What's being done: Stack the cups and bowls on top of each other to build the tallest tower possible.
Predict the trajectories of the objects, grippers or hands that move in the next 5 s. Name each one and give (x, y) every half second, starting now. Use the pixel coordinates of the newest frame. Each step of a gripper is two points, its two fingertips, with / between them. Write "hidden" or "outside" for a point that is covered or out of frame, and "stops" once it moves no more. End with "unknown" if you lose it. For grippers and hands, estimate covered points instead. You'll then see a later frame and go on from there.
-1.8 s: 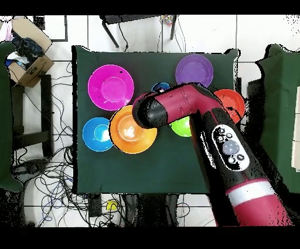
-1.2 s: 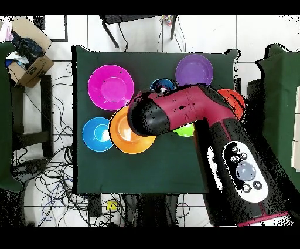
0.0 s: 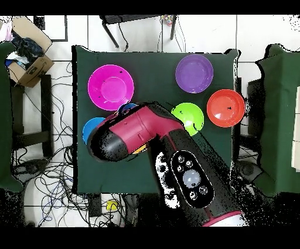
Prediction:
small blue cup: (129, 115) (124, 117) (127, 120) (126, 127) (126, 134) (129, 137) (124, 140) (118, 142) (128, 142) (136, 141) (133, 140)
large orange bowl: (133, 129) (133, 129) (133, 129) (133, 129) (133, 129) (133, 129) (129, 130) (126, 136) (129, 131) stops
gripper: (123, 117)/(123, 117) (121, 119)/(121, 119) (124, 121)/(124, 121) (122, 128)/(122, 128) (121, 135)/(121, 135) (124, 138)/(124, 138) (116, 144)/(116, 144) (108, 148)/(108, 148) (120, 145)/(120, 145) (132, 140)/(132, 140) (126, 139)/(126, 139)

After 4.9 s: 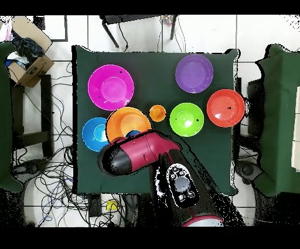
small blue cup: (134, 140) (130, 139) (127, 139) (131, 139) (133, 141) (134, 140) (137, 137) (144, 130) (146, 124) (141, 121) (137, 123)
gripper: (127, 139)/(127, 139) (123, 139)/(123, 139) (122, 139)/(122, 139) (126, 140)/(126, 140) (129, 144)/(129, 144) (127, 143)/(127, 143) (128, 139)/(128, 139) (137, 128)/(137, 128) (138, 121)/(138, 121) (131, 119)/(131, 119) (127, 121)/(127, 121)

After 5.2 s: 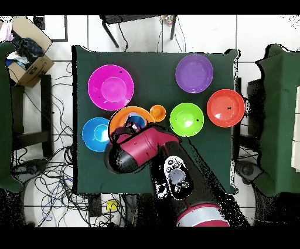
gripper: (128, 123)/(128, 123) (129, 127)/(129, 127) (126, 132)/(134, 128) (129, 130)/(138, 126) (131, 126)/(140, 122) (127, 125)/(137, 121) (126, 122)/(136, 118) (146, 112)/(157, 109) (169, 115)/(179, 110) (158, 120)/(165, 113) (149, 119)/(156, 112)

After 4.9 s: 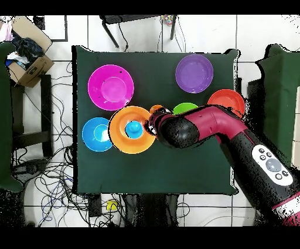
gripper: (148, 119)/(155, 112) (153, 120)/(160, 113) (157, 118)/(164, 110) (173, 115)/(180, 107) (189, 108)/(195, 100) (187, 109)/(192, 100) (187, 113)/(191, 105) (190, 115)/(194, 107) (194, 117)/(198, 108) (193, 122)/(197, 113) (192, 127)/(195, 118)

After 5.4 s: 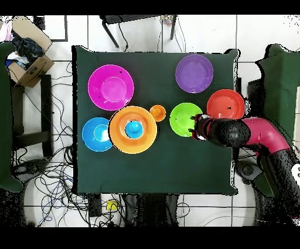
gripper: (191, 129)/(192, 120) (187, 129)/(189, 120) (183, 129)/(185, 120) (186, 129)/(187, 120) (188, 131)/(189, 122) (187, 138)/(188, 129) (186, 144)/(187, 135) (186, 142)/(187, 134) (182, 139)/(183, 131) (179, 141)/(180, 133) (177, 141)/(178, 133)

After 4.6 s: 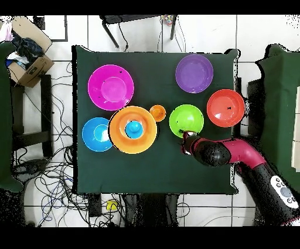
green bowl: (186, 121) (185, 123) (182, 120) (190, 115) (196, 112) (208, 114) (203, 105) (172, 94) (144, 93) (140, 97) (143, 103)
gripper: (178, 141)/(179, 133) (177, 140)/(178, 132) (179, 131)/(180, 129) (185, 128)/(185, 128) (191, 127)/(191, 127) (198, 129)/(198, 129) (189, 120)/(189, 120) (154, 109)/(154, 109) (127, 108)/(127, 108) (127, 111)/(127, 111) (130, 118)/(130, 118)

